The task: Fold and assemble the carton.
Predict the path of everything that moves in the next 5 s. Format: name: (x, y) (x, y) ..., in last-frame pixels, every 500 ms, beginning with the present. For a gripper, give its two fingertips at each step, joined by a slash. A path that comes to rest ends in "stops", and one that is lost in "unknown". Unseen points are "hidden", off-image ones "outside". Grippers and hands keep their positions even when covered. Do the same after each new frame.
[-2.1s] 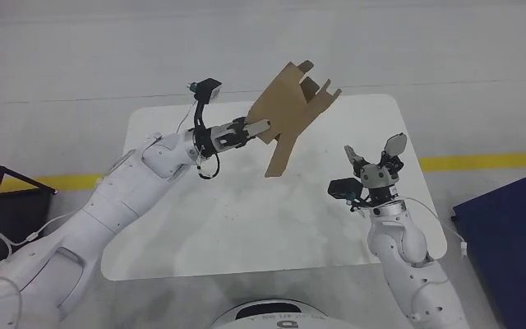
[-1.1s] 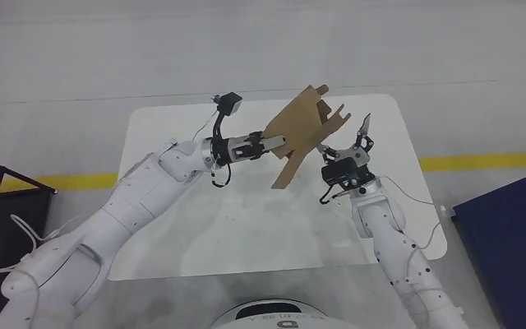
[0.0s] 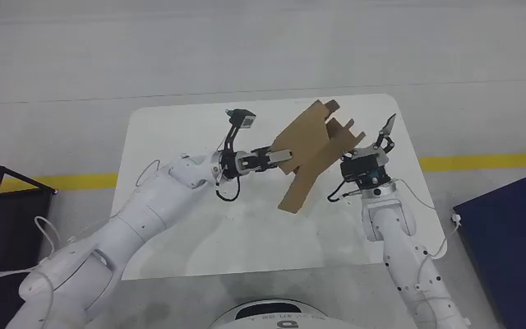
brown cardboard carton: (311, 147) (304, 146) (303, 154) (299, 158) (297, 159) (294, 159) (298, 160) (296, 154) (286, 137) (276, 121) (282, 133)
robot's left gripper: (294, 153)/(294, 153) (288, 157)/(288, 157) (288, 163)/(288, 163) (289, 168)/(289, 168) (283, 166)/(283, 167) (282, 166)/(282, 166) (287, 171)/(287, 171) (288, 162)/(287, 162) (287, 152)/(287, 152) (252, 109)/(251, 109) (264, 116)/(263, 116)
robot's right gripper: (327, 133)/(389, 113) (358, 137)/(433, 128) (334, 140)/(400, 120) (318, 149)/(383, 122) (321, 147)/(387, 121) (340, 144)/(398, 124) (320, 148)/(375, 121) (323, 149)/(382, 118) (350, 149)/(418, 130) (345, 143)/(420, 127) (351, 139)/(425, 125)

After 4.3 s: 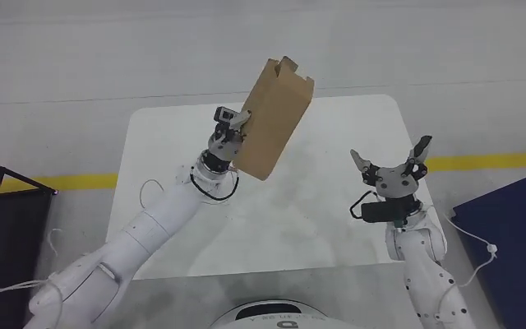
brown cardboard carton: (274, 117) (280, 128) (286, 140) (292, 151) (287, 153) (283, 155) (282, 163) (281, 173) (277, 170) stops
robot's left gripper: (255, 112)/(254, 112) (261, 115)/(260, 115) (272, 123)/(271, 122) (280, 142)/(280, 141) (266, 139)/(266, 139) (272, 146)/(272, 145) (275, 156)/(274, 155) (273, 160)/(272, 159) (260, 153)/(260, 152) (263, 155)/(263, 155) (268, 161)/(268, 161)
robot's right gripper: (348, 153)/(423, 136) (347, 138)/(423, 124) (349, 137)/(427, 121) (339, 133)/(393, 108) (325, 149)/(392, 111) (319, 148)/(383, 107) (316, 151)/(377, 106) (315, 170)/(359, 118) (323, 168)/(375, 120) (320, 159)/(383, 112) (298, 167)/(337, 115)

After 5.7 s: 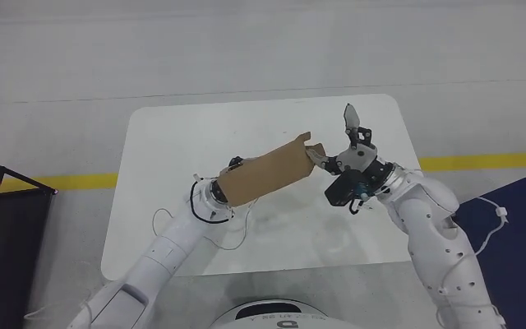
brown cardboard carton: (270, 171) (264, 172) (263, 167) (262, 163) (265, 167) (263, 169) (260, 165) (264, 162) (275, 162) (268, 165) (267, 174)
robot's left gripper: (264, 159)/(264, 158) (259, 157)/(259, 156) (259, 156)/(258, 155) (252, 150)/(252, 150) (267, 159)/(266, 158) (261, 156)/(260, 156) (252, 150)/(251, 150) (241, 141)/(240, 141) (267, 149)/(267, 149) (259, 151)/(258, 150) (263, 159)/(263, 159)
robot's right gripper: (303, 158)/(342, 107) (294, 187)/(324, 134) (302, 184)/(343, 132) (304, 189)/(333, 143) (291, 188)/(303, 146) (293, 184)/(298, 161) (308, 178)/(343, 137) (307, 175)/(354, 139) (314, 171)/(360, 141) (339, 170)/(397, 145) (330, 182)/(387, 153)

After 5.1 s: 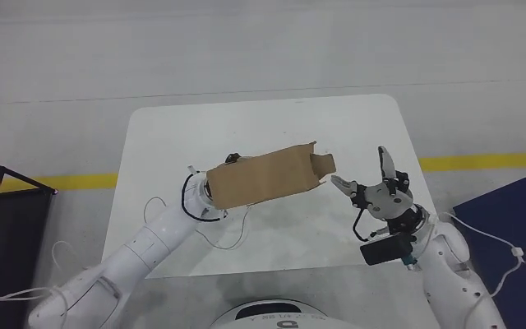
brown cardboard carton: (268, 176) (264, 177) (262, 178) (261, 177) (261, 175) (261, 172) (261, 171) (264, 176) (263, 181) (263, 185) (262, 190)
robot's left gripper: (261, 160)/(261, 159) (256, 162)/(255, 161) (255, 163)/(255, 162) (253, 161)/(253, 160) (255, 160)/(255, 160) (252, 157)/(252, 157) (250, 154)/(250, 153) (256, 158)/(256, 157) (258, 163)/(258, 163) (256, 166)/(256, 165) (258, 173)/(258, 172)
robot's right gripper: (329, 181)/(384, 152) (315, 190)/(363, 158) (313, 180)/(363, 150) (321, 170)/(371, 143) (299, 174)/(346, 142) (296, 166)/(344, 134) (336, 167)/(402, 143) (304, 182)/(356, 150) (294, 186)/(340, 152) (312, 178)/(364, 148) (304, 151)/(342, 115)

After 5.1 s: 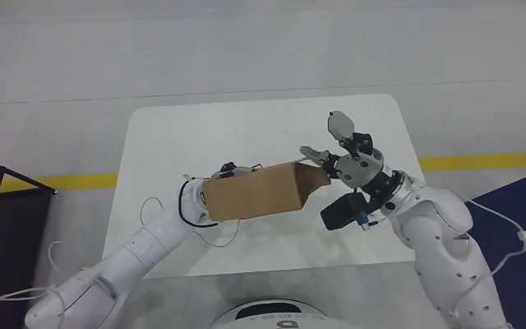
brown cardboard carton: (262, 191) (255, 189) (253, 188) (256, 187) (261, 186) (257, 180) (263, 180) (261, 185) (260, 187) (259, 190) (257, 186)
robot's left gripper: (257, 173)/(256, 172) (254, 169)/(253, 168) (249, 165)/(249, 164) (252, 167)/(252, 167) (254, 168)/(253, 167) (247, 161)/(247, 160) (256, 163)/(256, 162) (262, 165)/(261, 164) (264, 167)/(264, 166) (267, 170)/(267, 170) (261, 166)/(261, 165)
robot's right gripper: (299, 153)/(333, 114) (290, 170)/(315, 132) (292, 174)/(320, 135) (288, 177)/(314, 139) (286, 171)/(315, 134) (349, 161)/(403, 131) (321, 173)/(364, 139) (311, 184)/(352, 148) (303, 187)/(343, 144) (290, 190)/(323, 144) (317, 177)/(366, 133)

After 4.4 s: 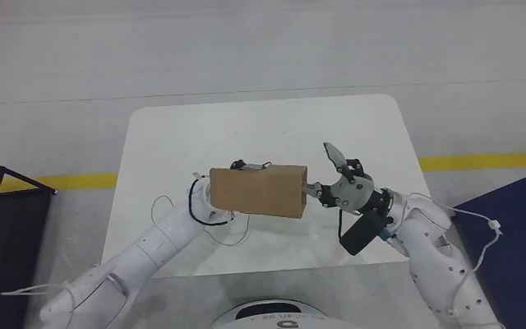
brown cardboard carton: (259, 191) (258, 187) (252, 181) (273, 184) (275, 170) (284, 158) (293, 154) (301, 151) (306, 153) (303, 161) (299, 166)
robot's left gripper: (266, 170)/(266, 169) (263, 166)/(263, 165) (248, 158)/(248, 158) (283, 169)/(283, 168) (281, 156)/(281, 155) (279, 144)/(279, 143) (287, 141)/(287, 141) (296, 141)/(296, 139) (269, 191)/(271, 141) (254, 195)/(267, 153) (217, 188)/(253, 164)
robot's right gripper: (293, 190)/(327, 144) (301, 183)/(343, 137) (362, 171)/(439, 137) (357, 171)/(438, 137) (319, 206)/(362, 163) (278, 205)/(309, 161) (270, 175)/(297, 147) (297, 146)/(297, 146) (311, 143)/(311, 143) (308, 143)/(309, 143) (297, 145)/(297, 145)

